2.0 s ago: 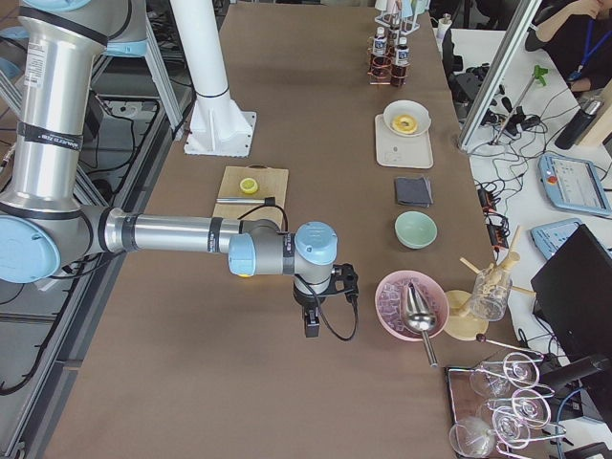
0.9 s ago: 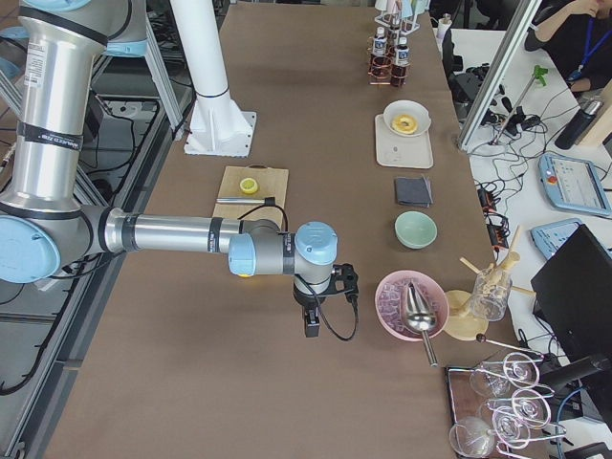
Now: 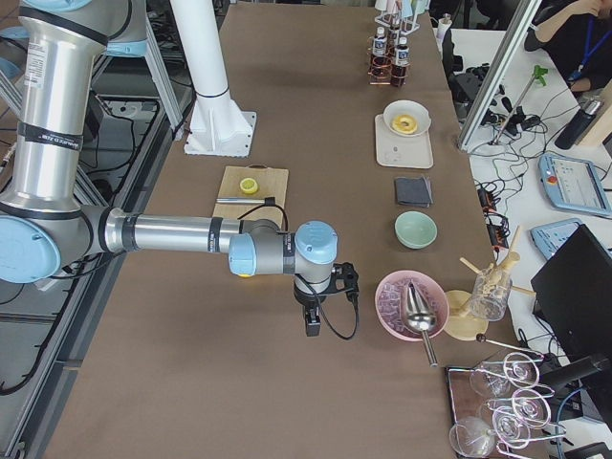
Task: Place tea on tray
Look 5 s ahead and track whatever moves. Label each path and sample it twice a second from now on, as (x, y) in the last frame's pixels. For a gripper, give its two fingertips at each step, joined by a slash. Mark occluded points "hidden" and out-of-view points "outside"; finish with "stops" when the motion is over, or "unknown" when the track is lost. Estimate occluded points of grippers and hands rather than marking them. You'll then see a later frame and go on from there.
robot's left gripper: outside outside outside outside outside/(369, 6) (374, 9)/(373, 18) (379, 20)/(379, 29) (383, 25)/(383, 33) (383, 28)/(383, 35) stops
robot's right gripper: (306, 299)/(310, 330) (318, 290)/(326, 320) (340, 269)/(351, 298) (347, 259)/(359, 288) stops

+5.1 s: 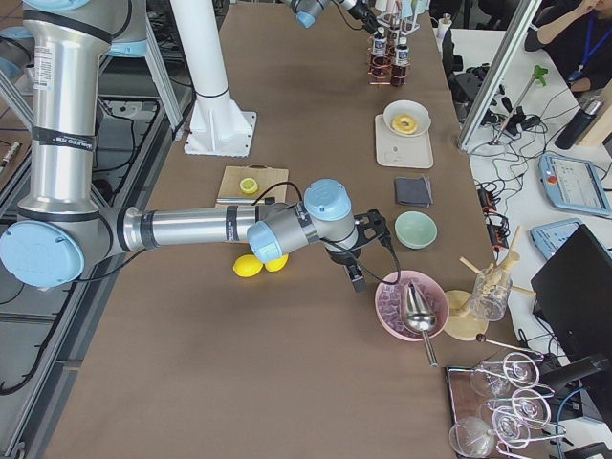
dark tea bottle with white cap: (379, 53) (379, 53) (381, 47) (382, 35) (379, 26) (370, 33) (352, 74) (342, 97) (335, 106) (329, 116) (327, 120)
robot's left gripper: (380, 31)/(380, 38) (380, 32)/(380, 38) (382, 31)/(382, 34) (388, 16)/(387, 19) outside (380, 10)/(378, 12) (361, 57)/(357, 60) (335, 87)/(331, 92) (331, 98)/(327, 102) (331, 98)/(327, 103) (334, 82)/(323, 93)

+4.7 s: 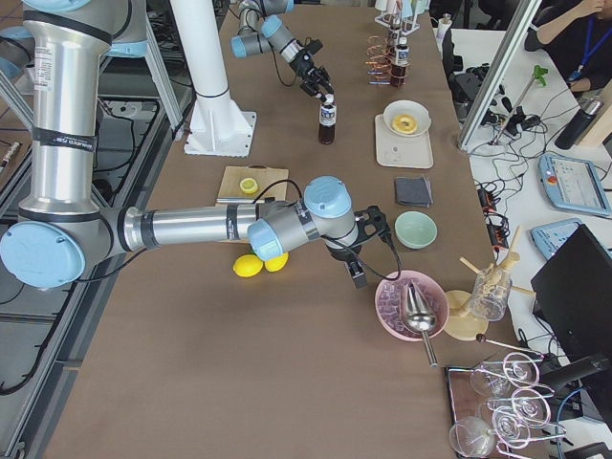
robot's left gripper: (332, 95)/(325, 102) (336, 75)/(324, 84) (343, 58)/(333, 66) (345, 31)/(338, 38) (344, 7)/(337, 15) stops
robot's right gripper: (347, 253)/(360, 282) (348, 248)/(362, 277) (357, 206)/(368, 233) (362, 146)/(371, 170) (348, 99)/(356, 118) (331, 85)/(337, 101) (325, 92)/(332, 105) (325, 92)/(331, 104) (324, 94)/(330, 105) (325, 95)/(331, 106) (333, 96)/(336, 100)

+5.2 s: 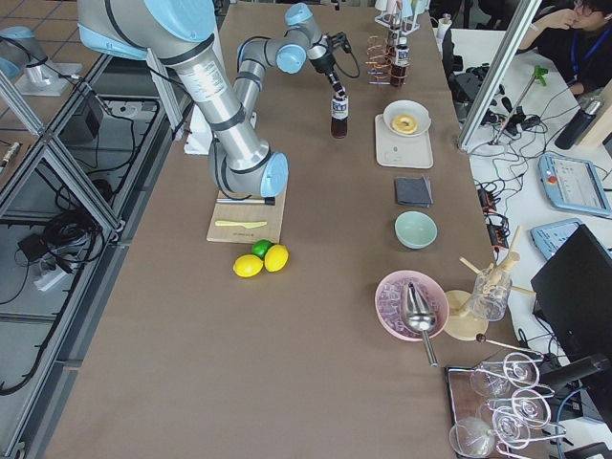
dark tea bottle with white cap: (339, 114) (366, 117) (394, 125) (412, 132) (410, 138) stops
robot's left gripper: (343, 4)/(337, 12) (343, 3)/(337, 11) (344, 3)/(337, 11) (345, 2)/(338, 10) (345, 2)/(339, 10) (345, 2)/(339, 10) (346, 2)/(339, 10) (345, 1)/(339, 9) outside/(335, 4) outside/(329, 3) outside
robot's right gripper: (340, 90)/(343, 95) (372, 84)/(375, 89) (408, 98)/(411, 103) (418, 109)/(421, 114) (416, 114)/(419, 119) (414, 116)/(416, 121) (412, 111)/(416, 122) (414, 106)/(419, 123) (413, 127)/(418, 145) (402, 156)/(409, 177) (391, 171)/(396, 194)

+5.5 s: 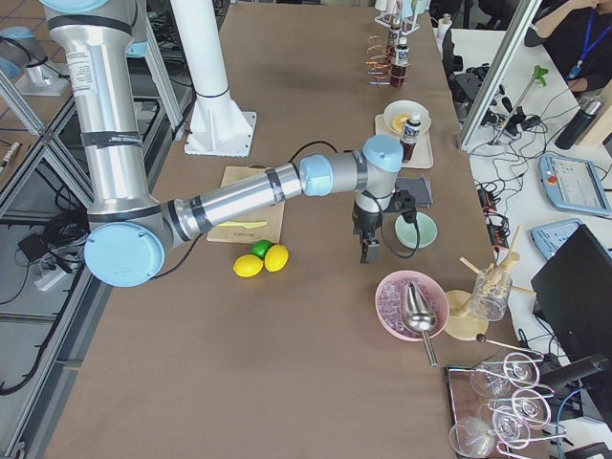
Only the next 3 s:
robot's right gripper: (357, 235)/(364, 261) (325, 285)/(332, 317) (318, 301)/(323, 335) (319, 299)/(323, 332) stops

